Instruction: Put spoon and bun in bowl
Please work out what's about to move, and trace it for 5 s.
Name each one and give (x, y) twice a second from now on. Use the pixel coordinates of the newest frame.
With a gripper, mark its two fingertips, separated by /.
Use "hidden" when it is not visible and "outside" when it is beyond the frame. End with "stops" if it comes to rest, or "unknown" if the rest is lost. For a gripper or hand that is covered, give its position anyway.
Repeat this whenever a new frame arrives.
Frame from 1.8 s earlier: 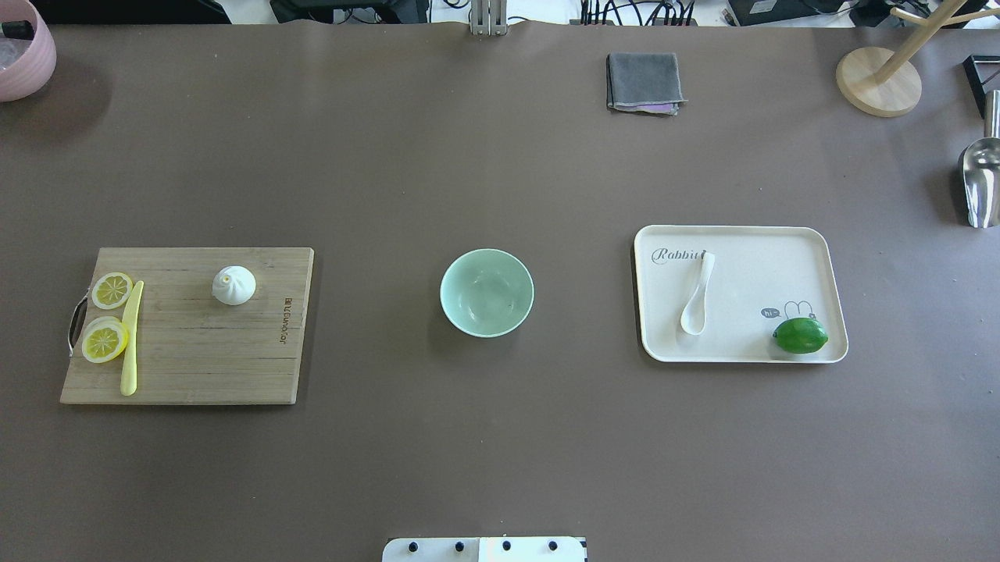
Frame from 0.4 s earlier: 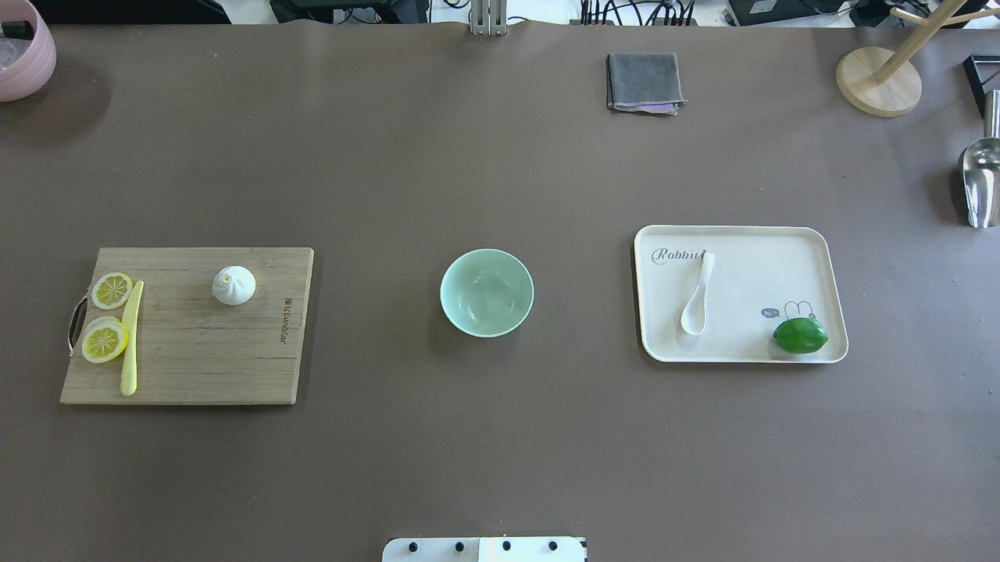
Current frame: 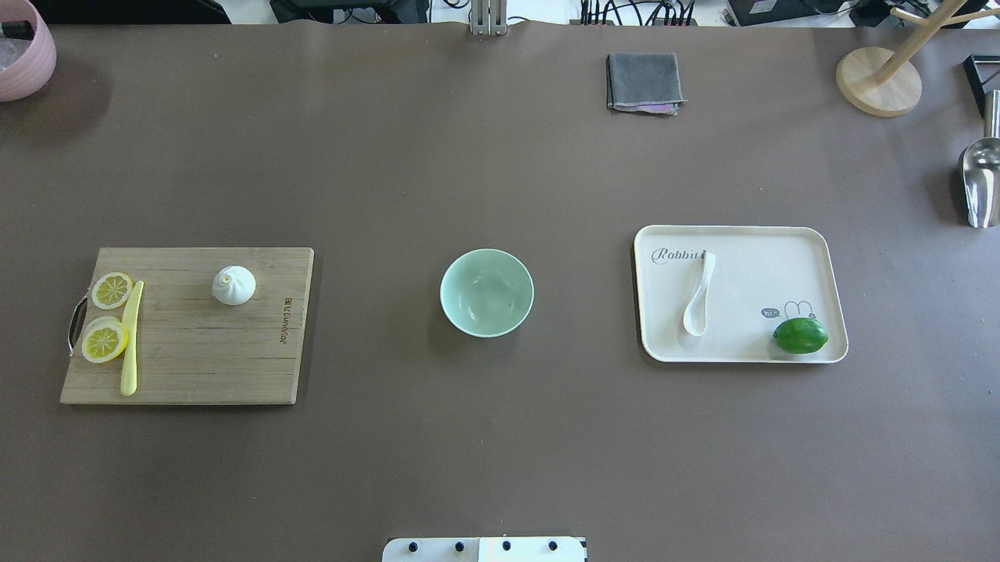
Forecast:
white ceramic spoon: (698, 295) (698, 295) (698, 295) (698, 295) (698, 295) (698, 295) (698, 295) (698, 295) (685, 291) (649, 280) (613, 269)
robot's right gripper: outside outside outside outside (921, 234)/(976, 238) (760, 251)/(812, 265) (694, 274)/(742, 289) (682, 280)/(723, 293) (687, 283)/(714, 292) (689, 284)/(699, 287) (618, 254)/(628, 259)

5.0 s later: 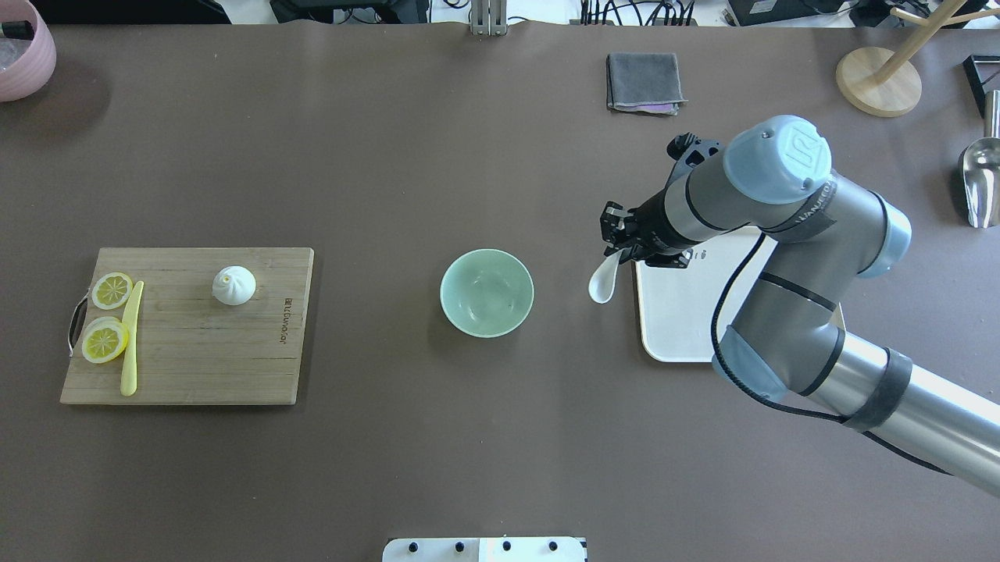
white ceramic spoon: (609, 269) (564, 277) (519, 285) (498, 289) stops
white steamed bun: (234, 284) (234, 284) (234, 284) (234, 284) (234, 284) (273, 272) (333, 253) (384, 262) (431, 282) (478, 301) (478, 301)
robot's left gripper: outside outside outside/(37, 232) (112, 261)/(167, 255) (198, 283)/(244, 283) (228, 281)/(250, 281) (304, 254)/(311, 254) (434, 256)/(441, 255) (442, 279)/(473, 274) (300, 243)/(355, 239) (40, 208)/(90, 221)
robot's right gripper: (609, 252)/(619, 257) (525, 252)/(535, 259) (498, 252)/(530, 275) (525, 226)/(576, 261) (581, 225)/(634, 257) (594, 228)/(647, 260) (653, 223)/(708, 253) (714, 222)/(770, 249) (738, 221)/(796, 249) (835, 215)/(896, 237) (994, 211)/outside

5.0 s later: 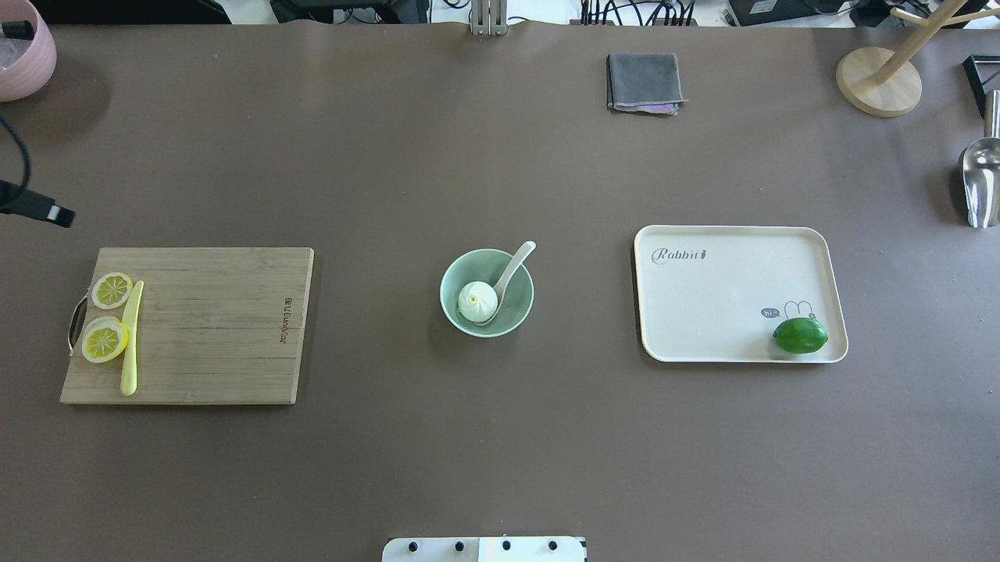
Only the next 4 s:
robot's left gripper: (18, 206)/(67, 220) outside outside outside outside outside outside outside outside

